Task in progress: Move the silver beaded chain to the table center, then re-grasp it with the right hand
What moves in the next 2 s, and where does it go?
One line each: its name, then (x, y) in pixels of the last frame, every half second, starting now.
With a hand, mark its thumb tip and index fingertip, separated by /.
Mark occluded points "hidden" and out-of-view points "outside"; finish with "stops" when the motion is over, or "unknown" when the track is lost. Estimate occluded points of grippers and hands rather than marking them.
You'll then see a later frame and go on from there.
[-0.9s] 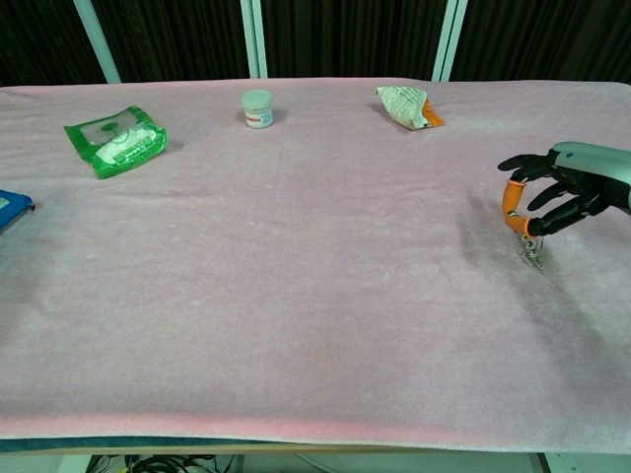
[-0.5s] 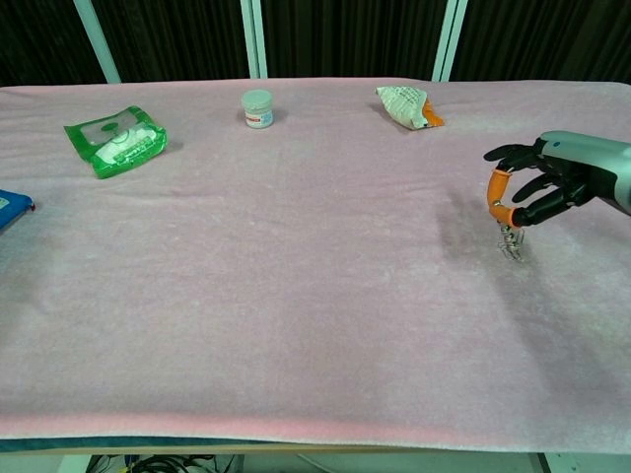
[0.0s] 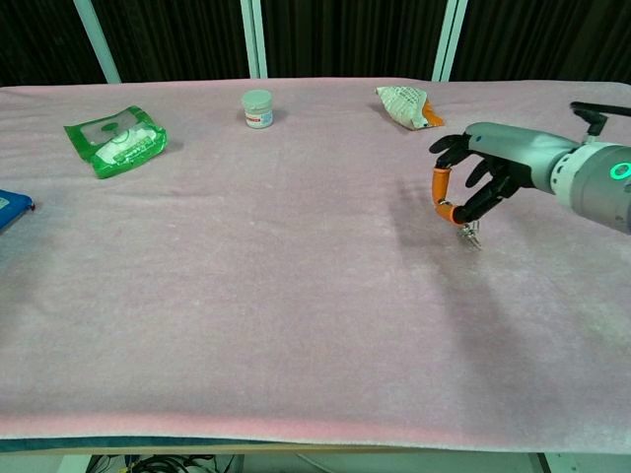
silver beaded chain: (462, 227) (403, 235) (396, 243) (391, 247) (391, 247)
right robot hand: (438, 208)/(438, 202) (374, 224)/(374, 217) (368, 226)/(359, 174) (436, 192)/(415, 100) (544, 139)/(513, 28)

